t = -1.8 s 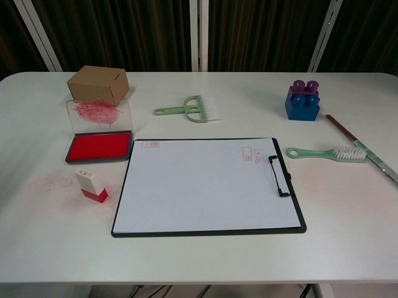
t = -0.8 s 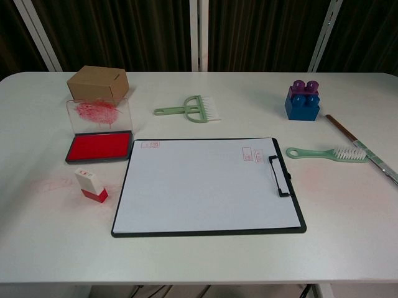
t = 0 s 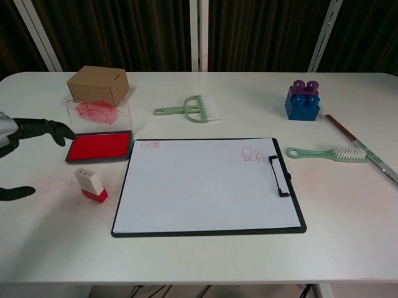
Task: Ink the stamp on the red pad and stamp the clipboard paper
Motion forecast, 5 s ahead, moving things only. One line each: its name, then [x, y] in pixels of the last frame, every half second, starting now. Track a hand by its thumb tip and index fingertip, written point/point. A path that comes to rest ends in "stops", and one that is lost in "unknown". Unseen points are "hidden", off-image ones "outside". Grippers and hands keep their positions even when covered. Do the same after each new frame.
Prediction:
white and red stamp: [91, 186] [91, 186] [91, 186] [91, 186] [90, 185] [96, 154] [102, 130] [106, 134] [104, 135] [106, 132] [138, 126]
robot hand: [34, 190]/[63, 145] [76, 192]/[93, 164] [85, 190]/[93, 171] [86, 189]/[91, 172] [88, 188]/[88, 173] [95, 155]/[92, 141] [102, 130]/[97, 116] [109, 134]/[103, 122] [107, 137]/[101, 124] [109, 134]/[105, 119] [140, 129]/[136, 112]

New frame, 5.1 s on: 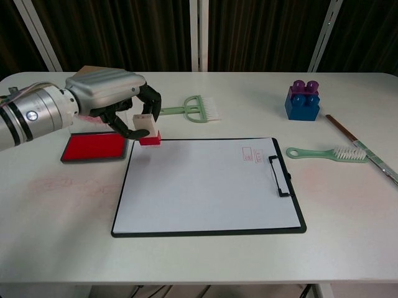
white and red stamp: [147, 130] [150, 143] [151, 140] [150, 142] [149, 142] [149, 143] [149, 143] [133, 124] [69, 156] [55, 170] [54, 174]
robot hand: [149, 132]/[145, 115] [152, 146]/[149, 130] [152, 143]/[149, 127] [152, 144]/[148, 129] [151, 145]/[148, 130] [151, 148]/[149, 132] [151, 147]/[149, 130] [136, 129]/[132, 110] [71, 161]/[67, 143] [57, 175]/[53, 157] [57, 179]/[52, 161]

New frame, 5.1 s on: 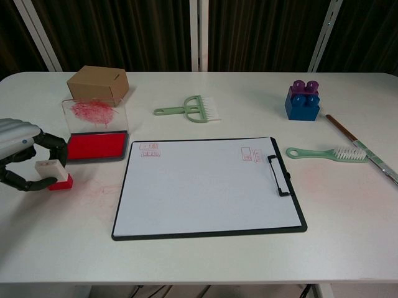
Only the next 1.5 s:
robot hand: [57, 180]/[52, 161] [52, 184]/[50, 164] [49, 183]/[52, 161] outside

